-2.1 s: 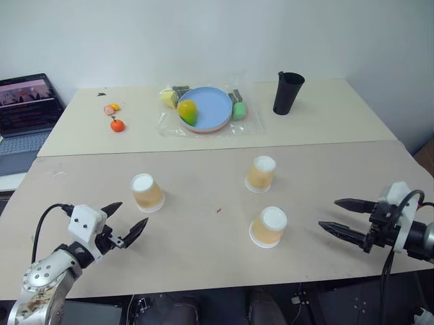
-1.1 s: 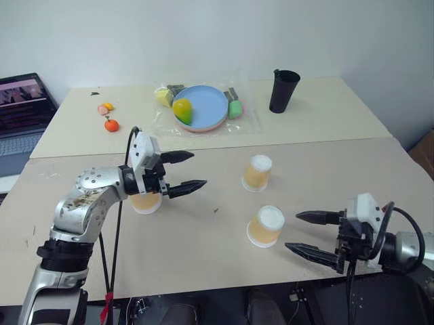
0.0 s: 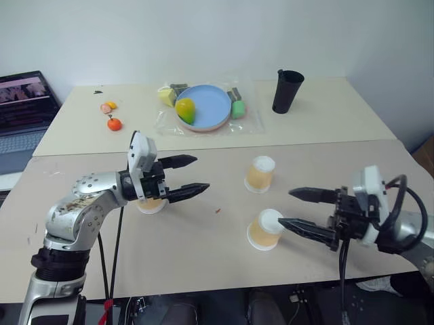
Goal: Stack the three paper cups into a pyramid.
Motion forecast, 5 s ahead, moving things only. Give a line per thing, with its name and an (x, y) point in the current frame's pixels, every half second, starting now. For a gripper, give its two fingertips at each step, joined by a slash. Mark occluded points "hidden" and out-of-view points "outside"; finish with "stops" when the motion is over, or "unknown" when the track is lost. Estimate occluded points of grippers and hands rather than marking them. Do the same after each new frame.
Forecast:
tan and white paper cup: (267, 230) (265, 229) (263, 228) (248, 206) (221, 195) (207, 197) (205, 200) stops
tan and white paper cup: (260, 175) (258, 174) (257, 173) (255, 173) (253, 173) (251, 172) (250, 171) stops
left gripper: (198, 158)/(210, 184) (193, 155)/(206, 179) (191, 153)/(205, 177) (186, 156)/(200, 179) (181, 161)/(197, 185) (182, 164)/(199, 188) (188, 164)/(205, 187) (197, 163)/(211, 184) (191, 164)/(204, 188) (177, 168)/(191, 195) (176, 171)/(192, 199)
right gripper: (288, 192)/(277, 220) (282, 205)/(271, 231) (269, 206)/(258, 230) (251, 186)/(240, 207) (222, 174)/(213, 196) (206, 176)/(199, 197) (209, 172)/(203, 191) (248, 155)/(238, 171) (296, 167)/(280, 180) (288, 166)/(271, 180) (268, 164)/(254, 179)

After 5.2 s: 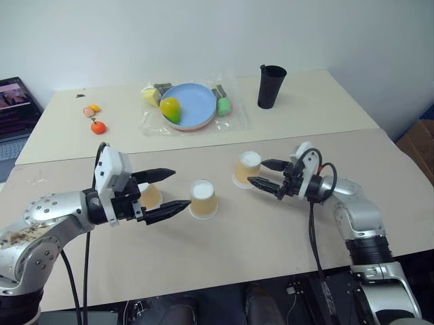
tan and white paper cup: (247, 170) (242, 169) (237, 169) (237, 172) (238, 187) (233, 198) stops
left gripper: (176, 172)/(192, 201) (177, 173)/(194, 201) (177, 172)/(194, 199) (174, 170)/(193, 196) (169, 172)/(188, 199) (168, 170)/(188, 198) (174, 169)/(193, 197) (178, 168)/(197, 195) (173, 170)/(192, 194) (120, 166)/(147, 182) (114, 169)/(141, 182)
right gripper: (260, 162)/(247, 178) (253, 156)/(240, 172) (246, 152)/(233, 168) (243, 154)/(231, 169) (244, 166)/(236, 184) (237, 177)/(231, 196) (233, 179)/(226, 198) (238, 182)/(233, 202) (257, 175)/(252, 198) (256, 178)/(251, 203) (257, 177)/(252, 202)

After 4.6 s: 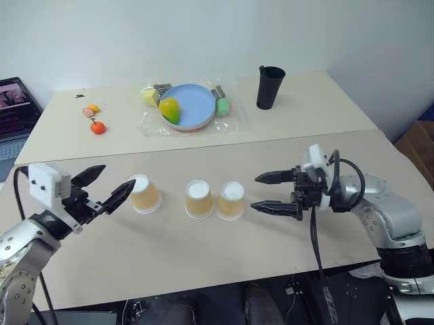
tan and white paper cup: (144, 194) (146, 194) (147, 193) (146, 193) (150, 192) (187, 161) (208, 173) (214, 178) stops
left gripper: (106, 165)/(136, 179) (116, 170)/(142, 182) (126, 173)/(150, 184) (135, 174)/(158, 186) (140, 176)/(161, 186) (179, 139)/(196, 159) (202, 148)/(216, 174) (209, 153)/(222, 179) (212, 151)/(224, 178) (214, 152)/(225, 178) (219, 130)/(231, 157)
right gripper: (254, 179)/(250, 205) (258, 176)/(252, 201) (262, 174)/(254, 197) (266, 174)/(256, 196) (267, 173)/(257, 195) (269, 173)/(259, 196) (272, 179)/(261, 203) stops

